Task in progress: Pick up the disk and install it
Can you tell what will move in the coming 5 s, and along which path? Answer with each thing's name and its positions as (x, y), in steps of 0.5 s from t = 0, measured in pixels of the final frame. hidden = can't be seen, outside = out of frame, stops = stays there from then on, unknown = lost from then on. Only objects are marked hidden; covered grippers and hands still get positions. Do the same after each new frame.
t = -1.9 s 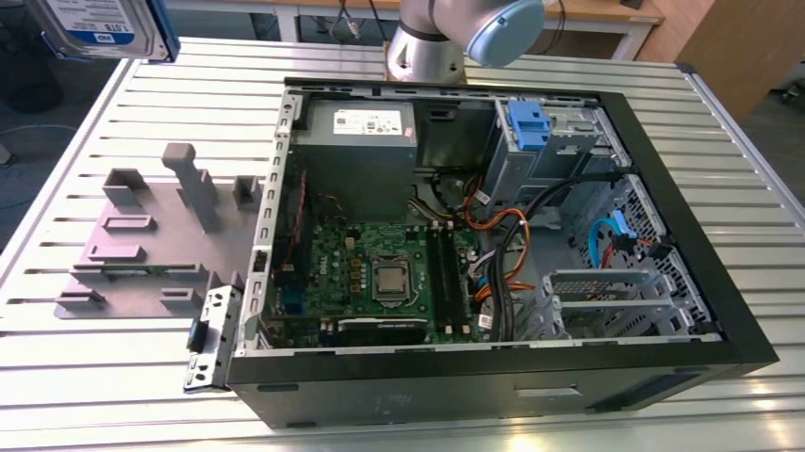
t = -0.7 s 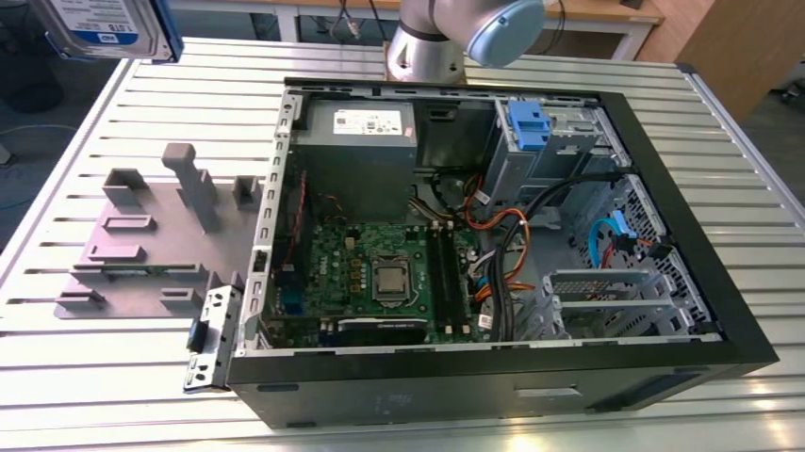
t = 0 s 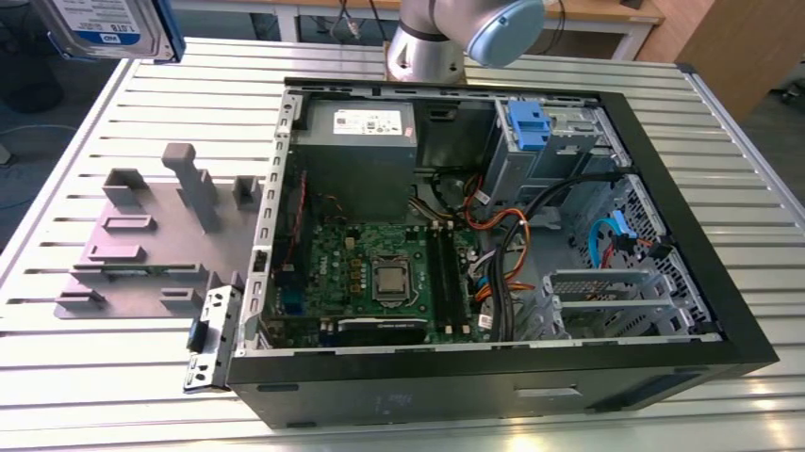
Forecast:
hard disk in blue caddy: (109, 19) (111, 19) (112, 19) (114, 19) (115, 19) (116, 19) (118, 19) (120, 19) stops

